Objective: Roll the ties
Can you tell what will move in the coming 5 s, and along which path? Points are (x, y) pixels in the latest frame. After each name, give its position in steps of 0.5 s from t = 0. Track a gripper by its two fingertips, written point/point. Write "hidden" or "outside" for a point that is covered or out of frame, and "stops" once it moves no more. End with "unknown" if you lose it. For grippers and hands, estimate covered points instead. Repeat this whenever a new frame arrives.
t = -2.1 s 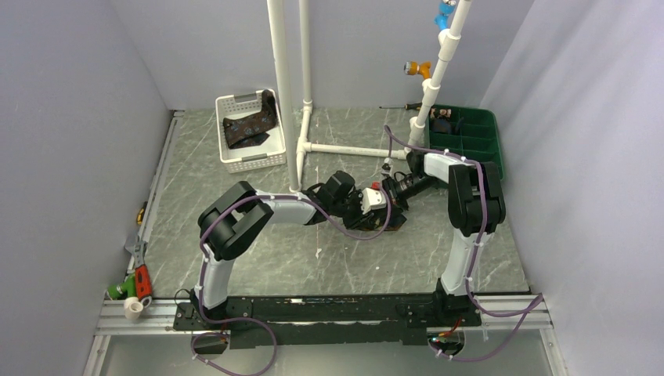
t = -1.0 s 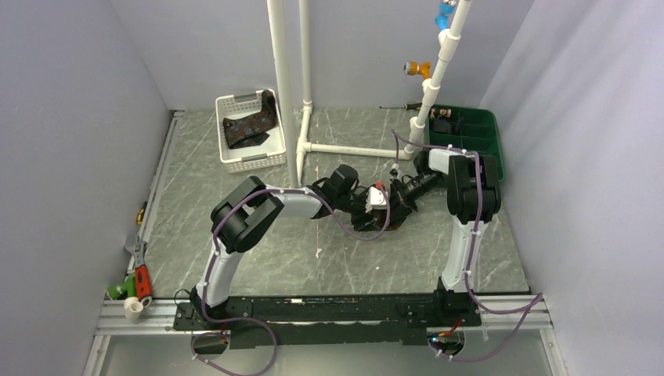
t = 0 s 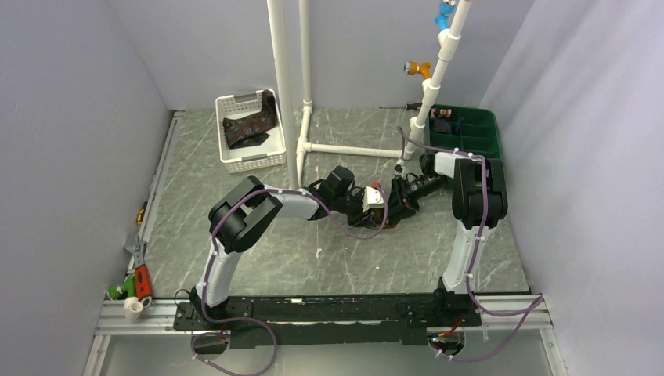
rolled brown patterned tie: (383, 218) (383, 218) (384, 217) (383, 219) (375, 218) (375, 218) (375, 219) (374, 219) (372, 219) (375, 223) (430, 191)
robot's left gripper: (376, 217)/(376, 225) (378, 213)/(379, 229) (388, 215)/(388, 221) (380, 217)/(380, 224) (375, 215)/(375, 222) (374, 215)/(374, 222) (374, 215)/(374, 222) (374, 215)/(374, 223) (368, 213)/(369, 236) (353, 200)/(356, 228) (337, 203)/(341, 233)
robot's right gripper: (382, 216)/(387, 220) (387, 220)/(388, 220) (391, 220)/(391, 220) (390, 207)/(402, 212) (379, 209)/(387, 218) (376, 207)/(384, 220) (377, 210)/(383, 219) (376, 214)/(378, 217) (377, 217)/(378, 217) (383, 219)/(384, 219) (435, 189)/(436, 189)

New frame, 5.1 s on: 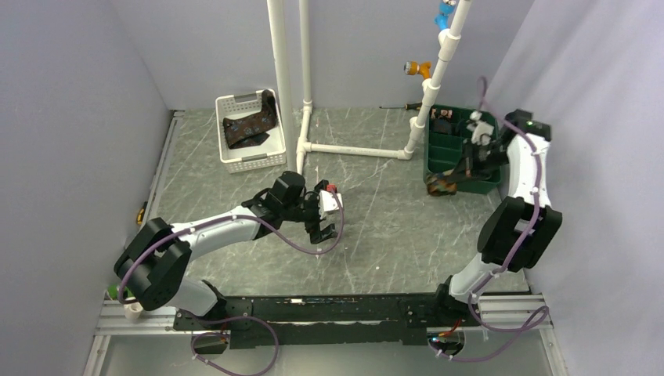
rolled brown patterned tie: (440, 186) (466, 139) (456, 138) (452, 141) (451, 143) stops
robot's left gripper: (334, 206)/(338, 235) (329, 206)/(335, 234) (325, 204)/(332, 231) (324, 207)/(332, 233) (323, 208)/(332, 234) (323, 209)/(331, 234) (322, 209)/(331, 234) (320, 211)/(328, 236) (318, 205)/(325, 233) (265, 193)/(282, 219) (222, 211)/(250, 221)
robot's right gripper: (448, 182)/(448, 182) (471, 136)/(472, 136) (461, 136)/(462, 136) (454, 142)/(455, 142) (450, 146)/(451, 146) (443, 137)/(457, 140) (445, 143)/(455, 145) (447, 142)/(451, 143) (444, 125)/(463, 127) (419, 165)/(445, 156) (415, 210)/(441, 204)

